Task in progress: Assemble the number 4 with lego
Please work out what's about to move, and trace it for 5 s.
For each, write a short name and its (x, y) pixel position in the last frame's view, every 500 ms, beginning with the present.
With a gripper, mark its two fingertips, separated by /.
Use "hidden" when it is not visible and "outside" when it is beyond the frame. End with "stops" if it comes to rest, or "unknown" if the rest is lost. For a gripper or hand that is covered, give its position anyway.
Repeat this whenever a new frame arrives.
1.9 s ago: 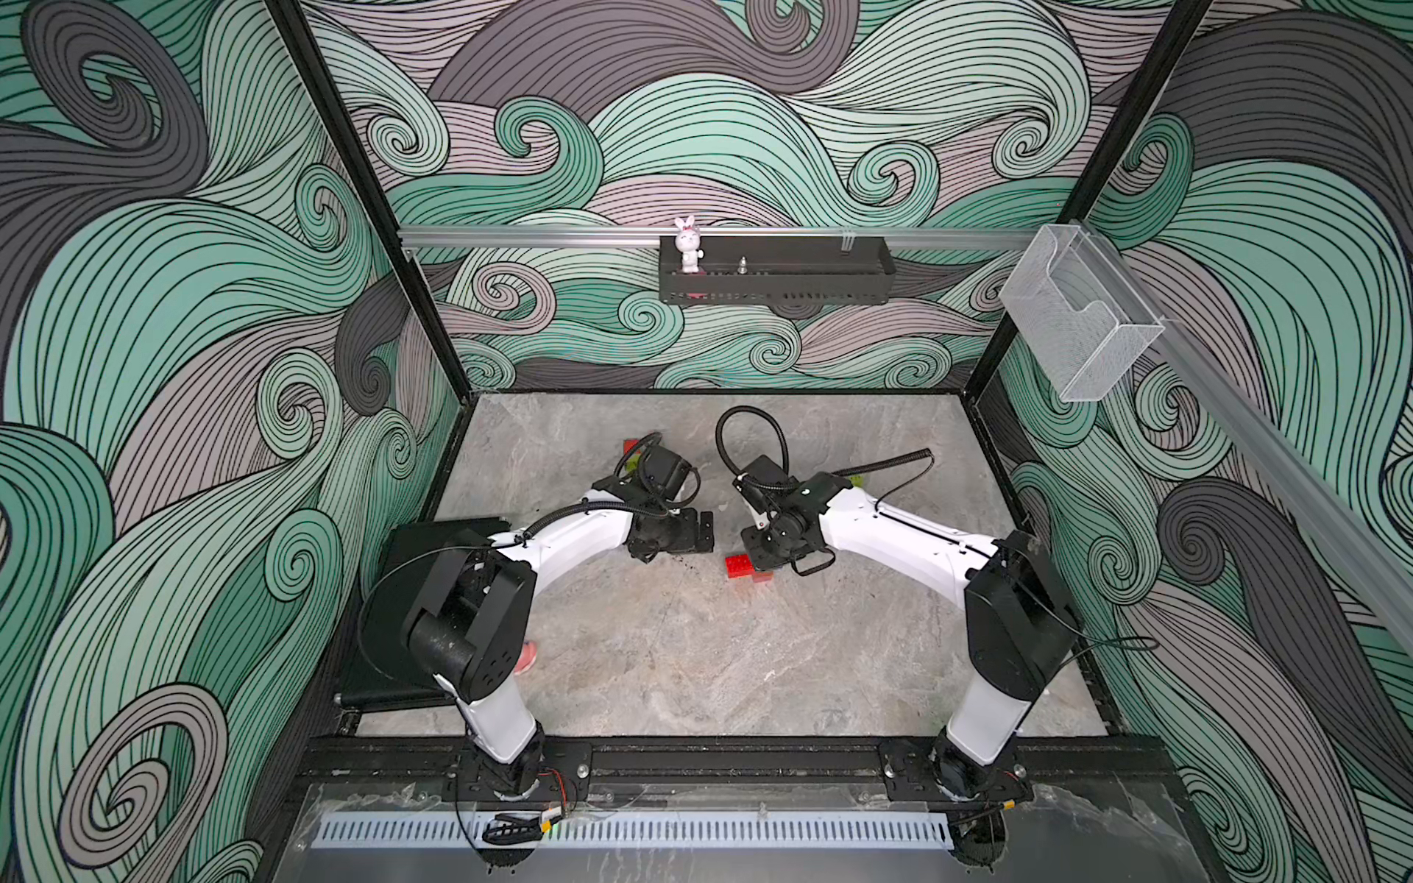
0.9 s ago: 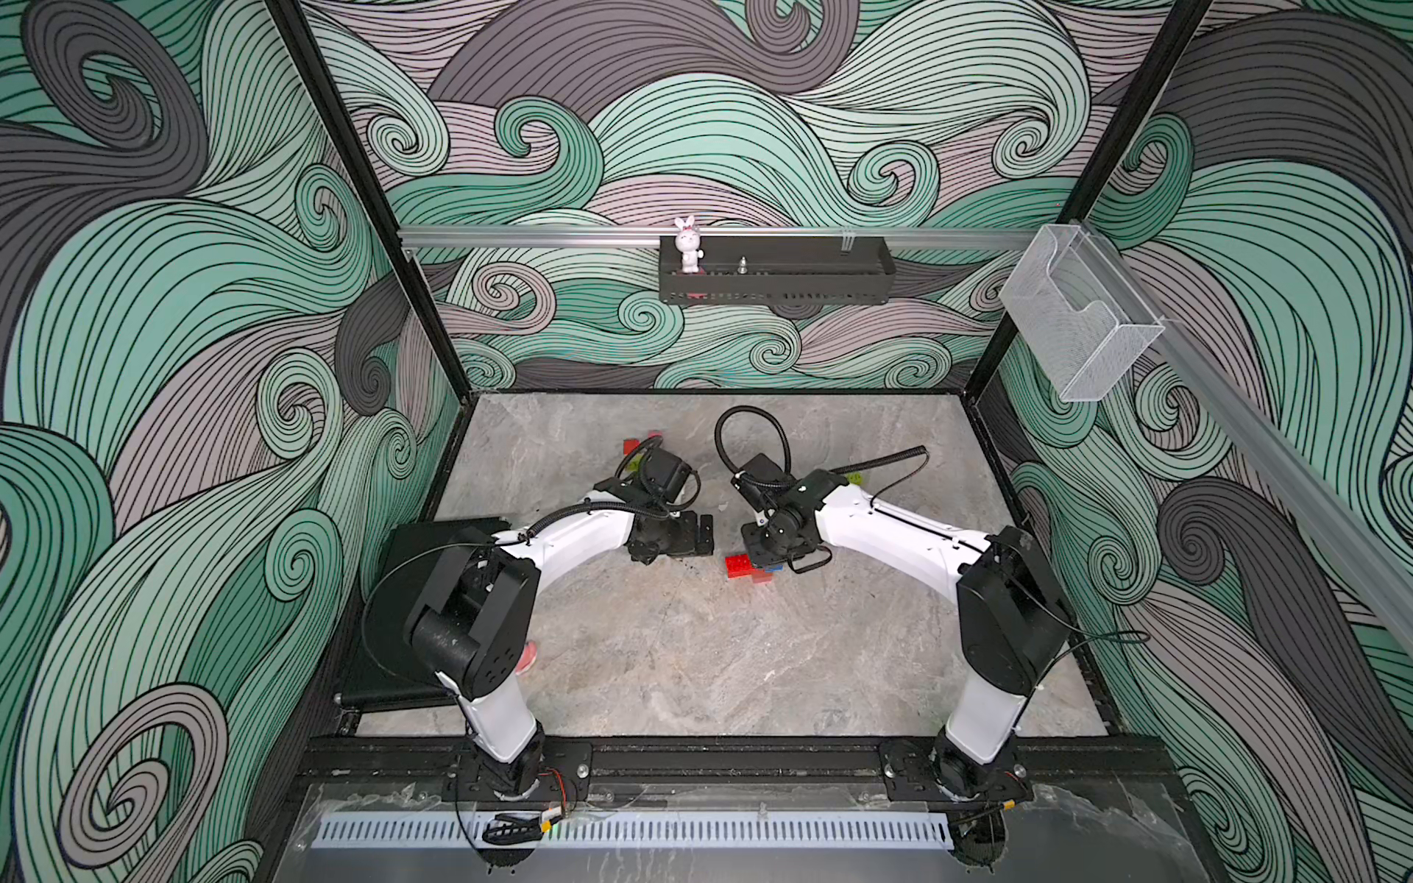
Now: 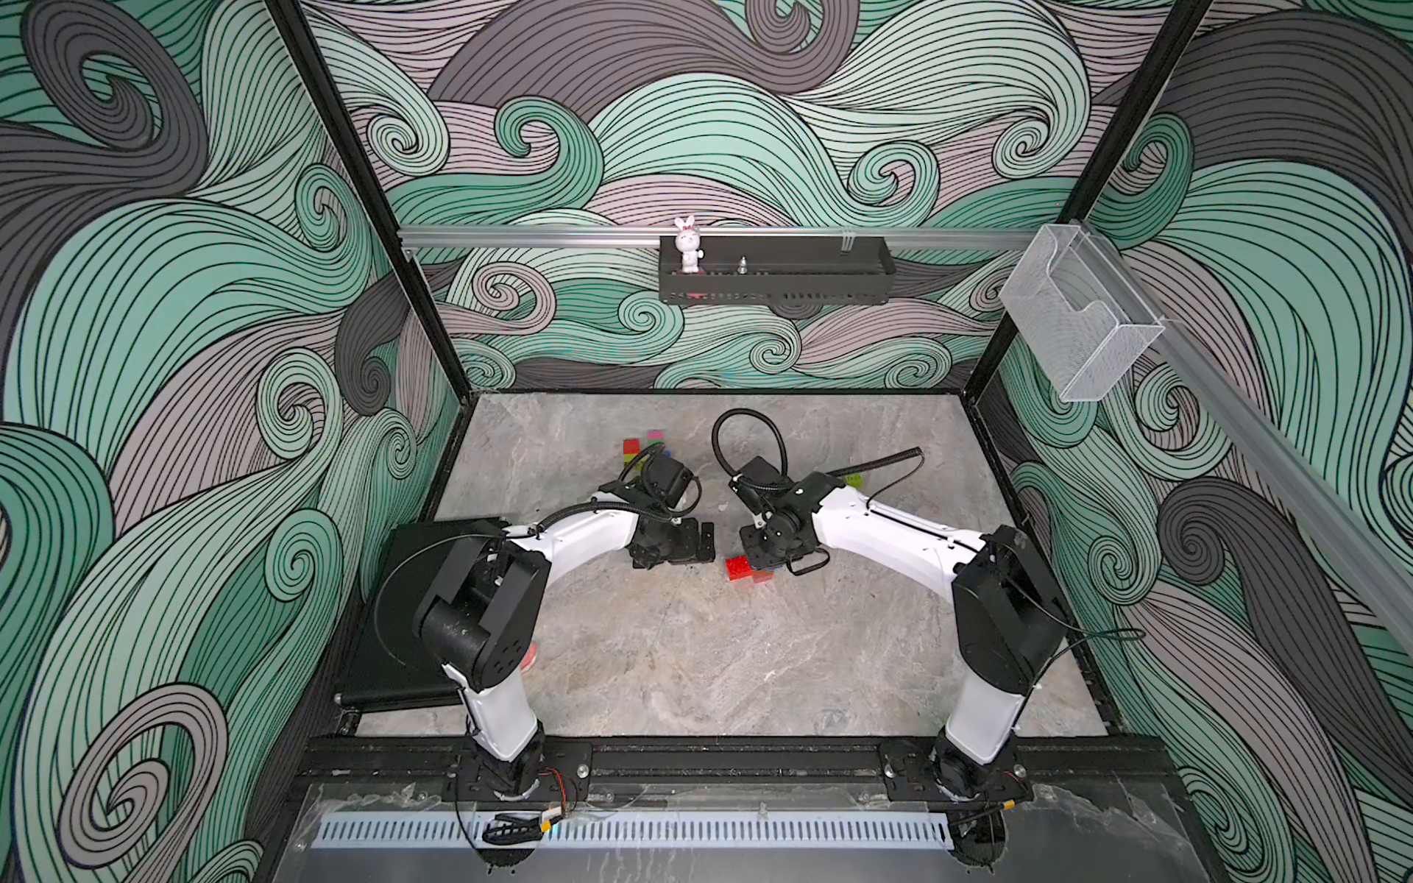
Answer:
robot's left gripper: (664, 560)/(714, 555) (664, 561)/(713, 556) (657, 549)/(706, 543) (653, 551)/(703, 545) (652, 553)/(701, 547) (632, 545)/(683, 536) (605, 532)/(657, 518) (603, 532)/(655, 517) (602, 534)/(654, 519) (603, 536)/(655, 522) (614, 539)/(665, 525)
robot's right gripper: (758, 562)/(775, 557) (758, 562)/(775, 557) (756, 558)/(773, 553) (755, 558)/(773, 553) (747, 551)/(786, 544) (851, 493)/(894, 495) (844, 479)/(877, 477) stops

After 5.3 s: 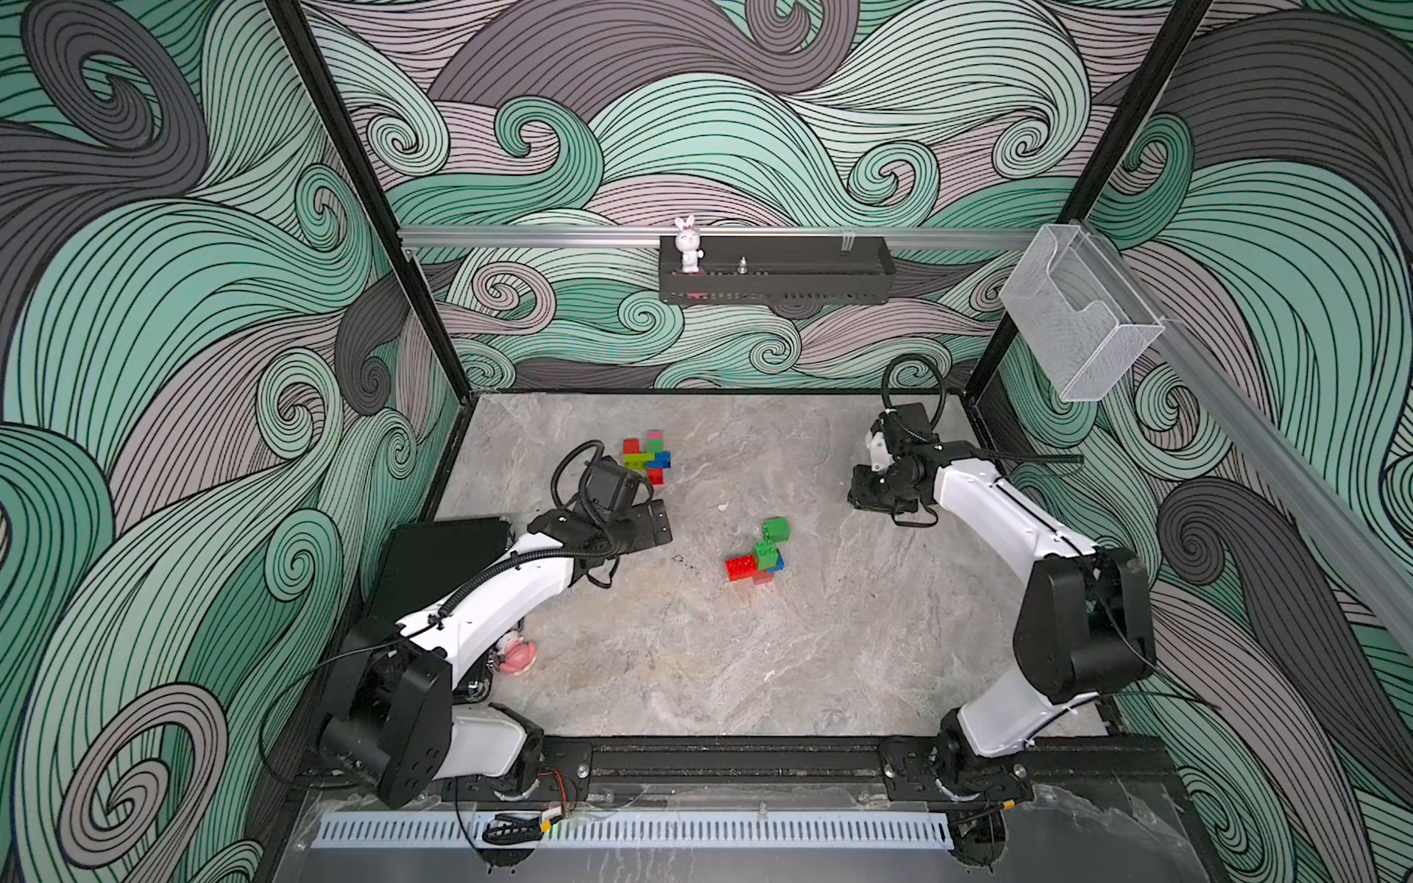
robot's left gripper: (613, 535)/(664, 520) (624, 531)/(674, 518) (642, 539)/(691, 530) (655, 549)/(702, 541) (661, 557)/(707, 548) (661, 561)/(707, 552) (661, 562)/(707, 553) stops
robot's right gripper: (850, 498)/(867, 500) (795, 520)/(813, 520) (767, 535)/(785, 531) (766, 555)/(783, 549) stops

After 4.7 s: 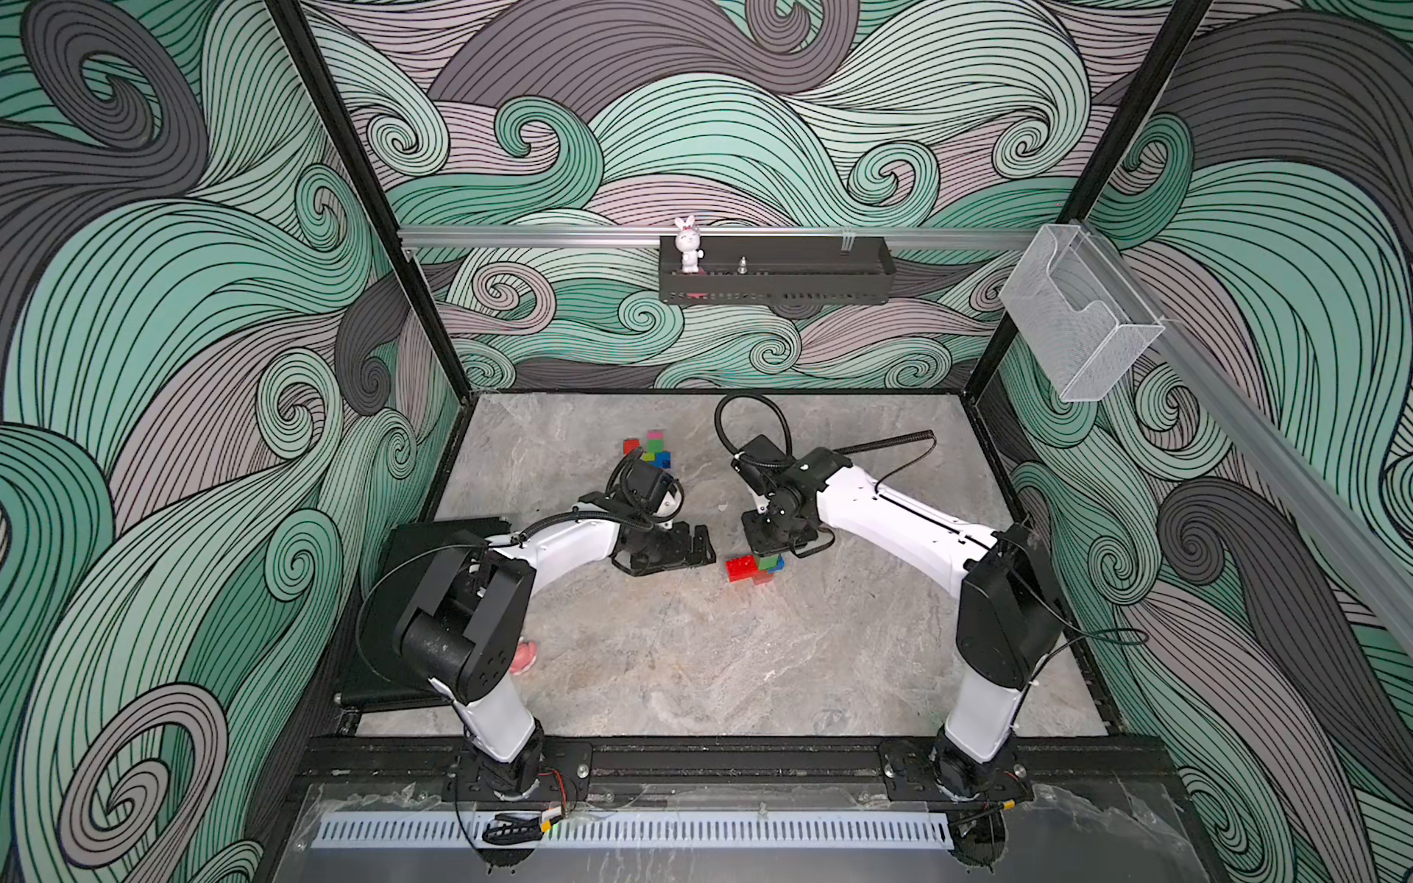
dark green lego brick: hidden hidden hidden (775, 530) (775, 529) (773, 526) (781, 515) (789, 493) (767, 516) (749, 523) (737, 519)
robot's left gripper: (669, 567)/(715, 559) (669, 568)/(715, 561) (669, 569)/(715, 562) (653, 544)/(702, 538) (640, 538)/(690, 529) (637, 538)/(686, 529) (636, 542)/(686, 533) (685, 513)/(725, 509) (723, 506)/(753, 508) (739, 513)/(761, 514) (740, 515)/(753, 515)
robot's right gripper: (758, 549)/(776, 545) (758, 546)/(776, 544) (745, 534)/(774, 529) (809, 498)/(844, 481) (792, 549)/(795, 516) (780, 548)/(775, 519) (784, 535)/(782, 520) (795, 486)/(803, 469) (759, 533)/(764, 514) (735, 535)/(740, 515) (731, 530)/(737, 510)

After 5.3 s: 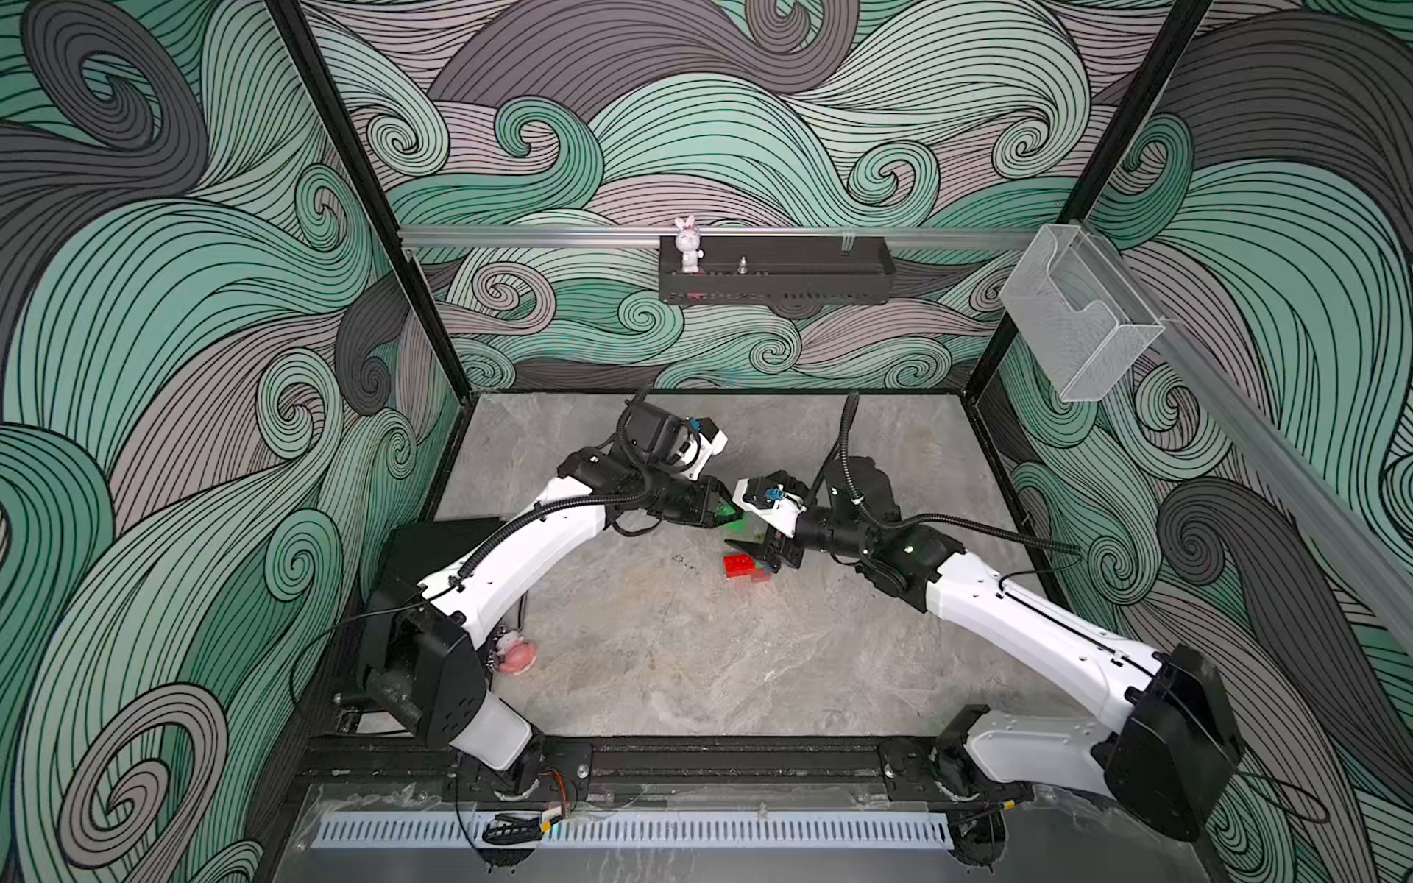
dark green lego brick: (731, 517) (654, 547) (654, 564) (656, 569) (658, 571) (660, 572) (660, 572) hidden (670, 570) stops
robot's left gripper: (725, 512)/(740, 513) (646, 542)/(663, 542) (641, 562)/(658, 559) (642, 570)/(673, 563) (650, 563)/(685, 548) (637, 547)/(686, 542) (655, 564)/(700, 557) (655, 582)/(703, 581) (647, 580)/(692, 594) (653, 573)/(689, 587) (659, 571)/(686, 581)
robot's right gripper: (727, 541)/(744, 489) (778, 494)/(830, 462) (799, 494)/(855, 470) (801, 495)/(858, 471) (799, 495)/(856, 471) stops

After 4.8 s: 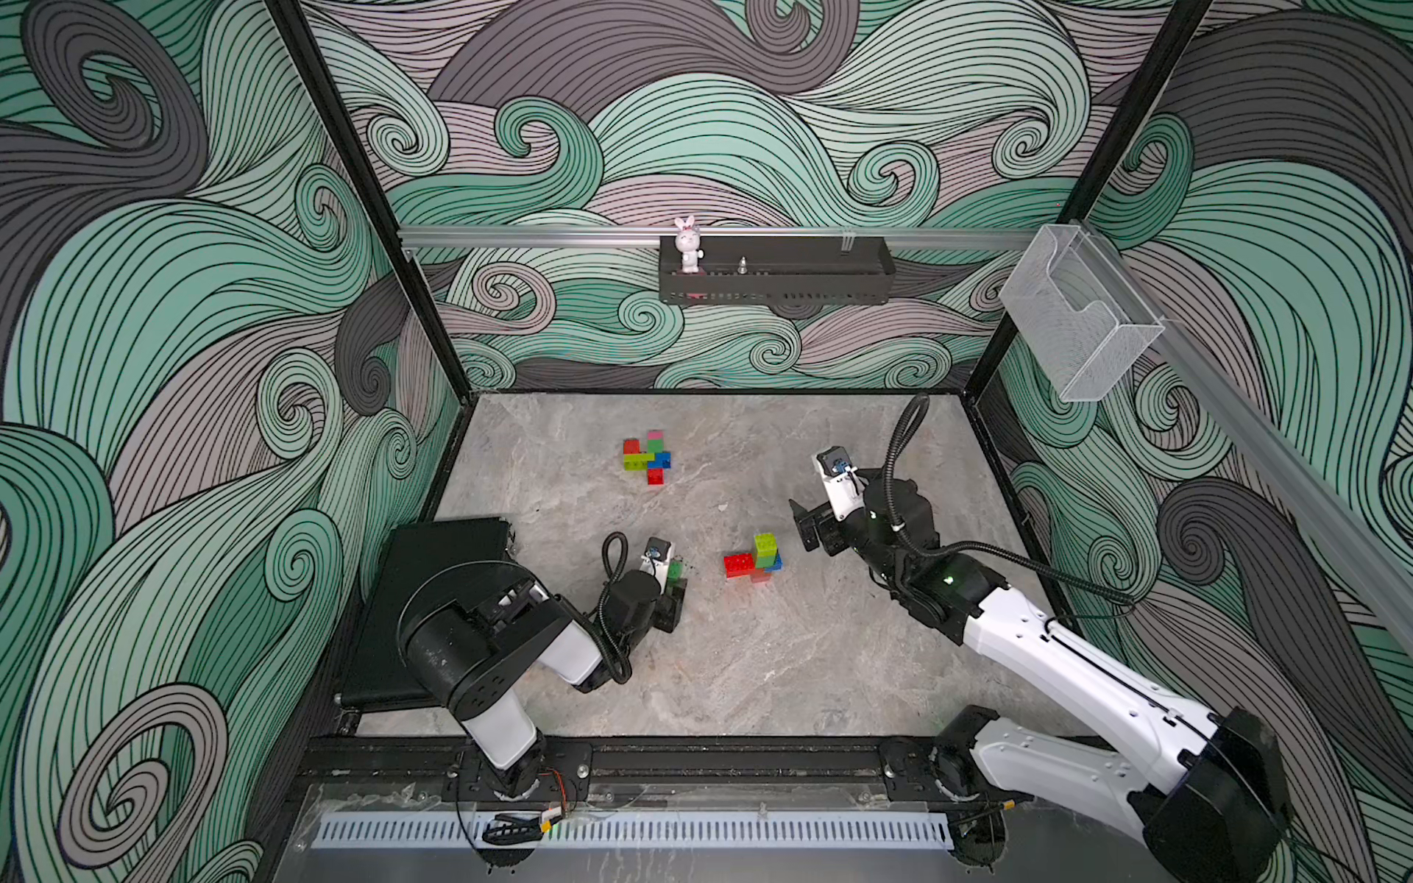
robot's left gripper: (658, 573)/(685, 583) (665, 572)/(681, 578) (673, 574)/(687, 581) (680, 565)/(694, 571) (681, 579)/(694, 588) (681, 577)/(699, 591) (687, 574)/(702, 586) (690, 575)/(702, 585) (677, 566)/(690, 575) (658, 551)/(673, 555) (657, 545)/(672, 549)
robot's right gripper: (792, 501)/(845, 472) (792, 501)/(846, 472) (798, 501)/(853, 478) (768, 540)/(815, 524) (759, 549)/(805, 534) (763, 545)/(810, 528) (764, 545)/(811, 527) (758, 552)/(803, 533) (754, 558)/(789, 546) (748, 547)/(771, 536) (749, 550)/(768, 541)

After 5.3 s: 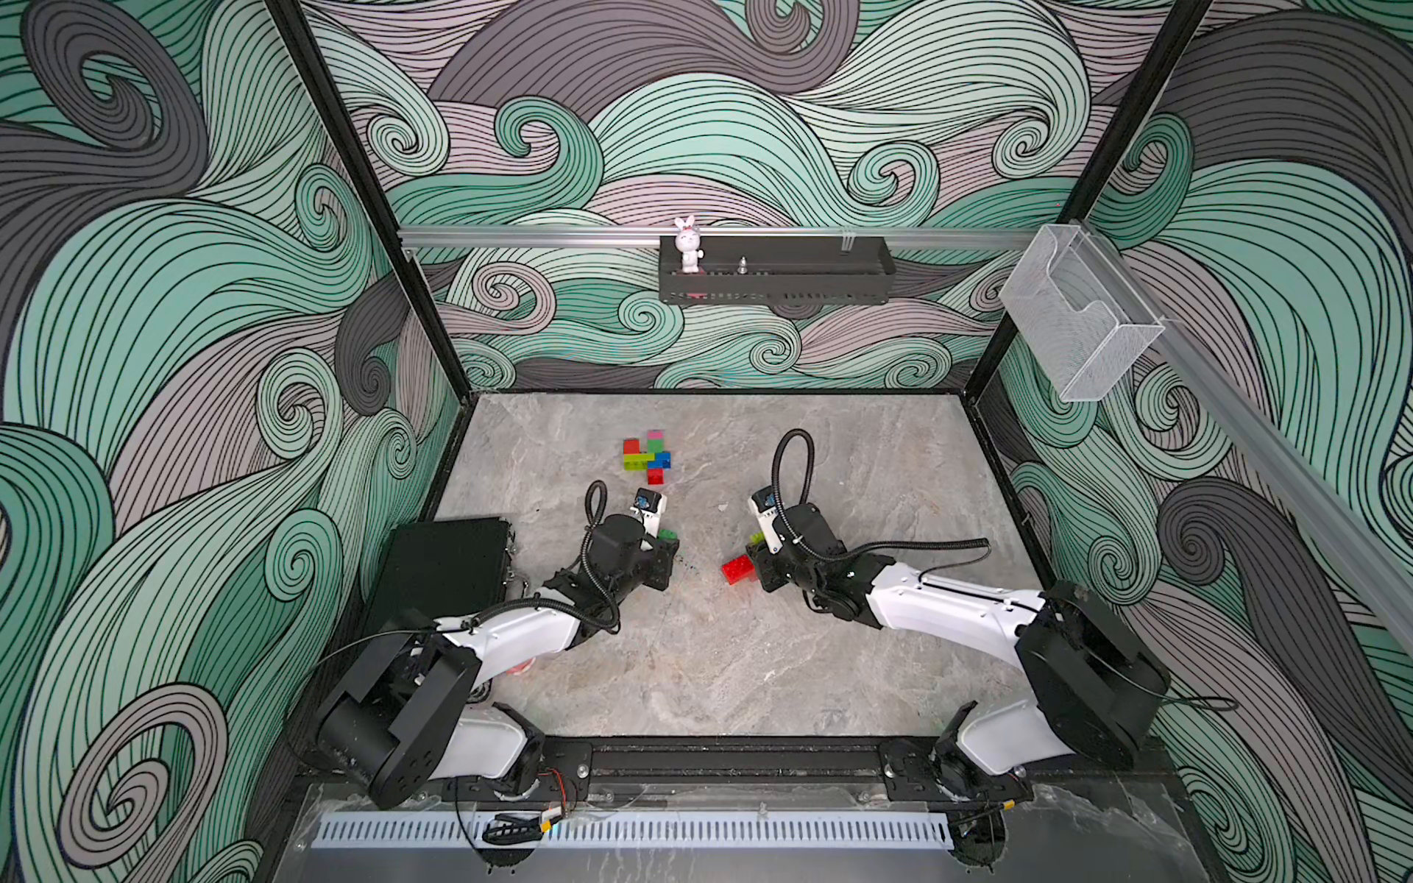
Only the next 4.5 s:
dark green lego brick: (665, 539) (672, 532) (679, 525) (693, 526) (709, 539) (718, 542) stops
robot's left gripper: (661, 538)/(676, 543) (667, 528)/(682, 535) (679, 521)/(693, 529) (693, 523)/(706, 533) (711, 536)/(722, 549) stops

